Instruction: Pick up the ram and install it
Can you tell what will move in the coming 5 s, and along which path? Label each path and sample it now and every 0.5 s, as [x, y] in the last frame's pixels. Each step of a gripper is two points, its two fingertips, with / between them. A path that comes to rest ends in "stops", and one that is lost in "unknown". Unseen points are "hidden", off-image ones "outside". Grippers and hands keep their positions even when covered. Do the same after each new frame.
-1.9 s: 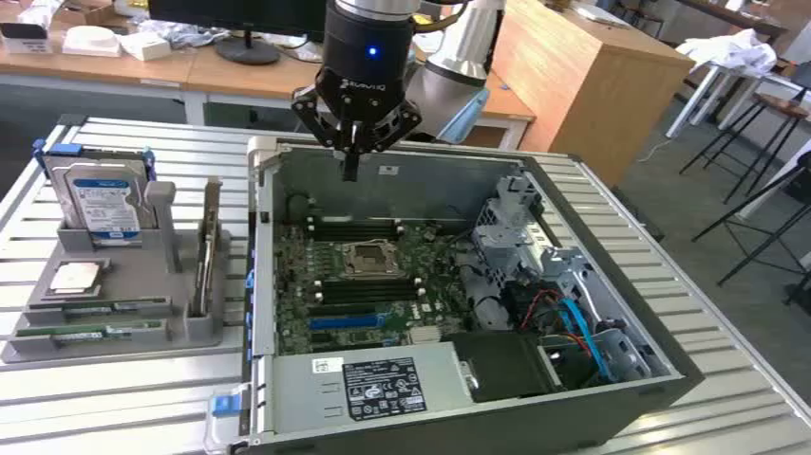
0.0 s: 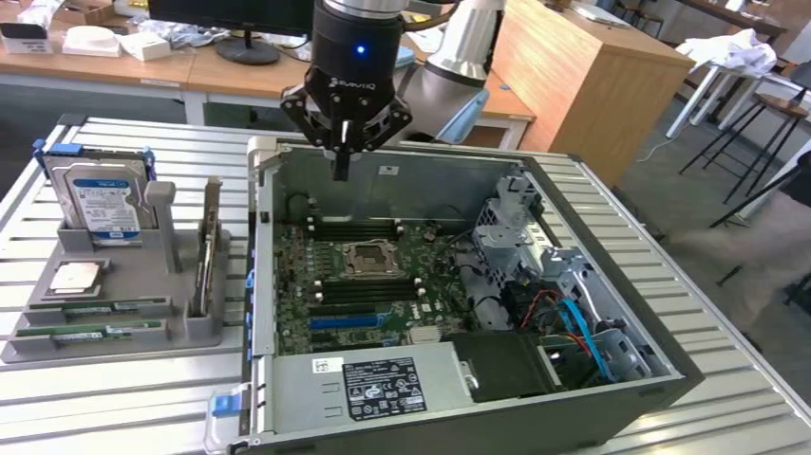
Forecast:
black two-finger gripper: [337, 179]/[343, 179] [323, 179]/[329, 179] [309, 179]/[315, 179] [295, 178]/[301, 178] [278, 177]/[285, 177] [259, 176]/[266, 176] [241, 175]/[248, 175] [225, 175]/[233, 175] [212, 174]/[220, 174] [200, 174]/[207, 174] [187, 173]/[195, 173]

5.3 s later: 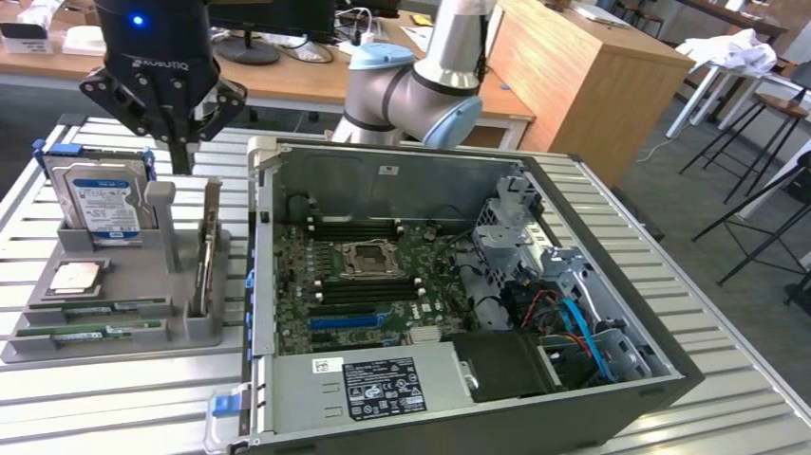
black two-finger gripper: [180, 173]/[188, 173] [166, 173]/[174, 173] [154, 173]/[162, 173] [142, 173]/[150, 173] [130, 172]/[138, 172] [114, 172]/[121, 172] [99, 171]/[107, 171] [85, 171]/[93, 171] [75, 171]/[82, 171] stops

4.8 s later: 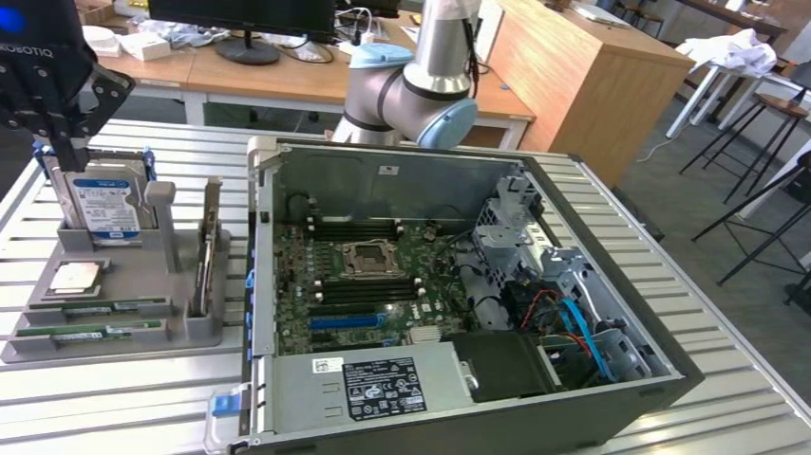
black two-finger gripper: [71, 171]/[79, 171] [70, 172]/[78, 172] [67, 176]/[74, 176] [64, 181]/[71, 181] [61, 186]/[69, 186] [59, 190]/[66, 190] stops

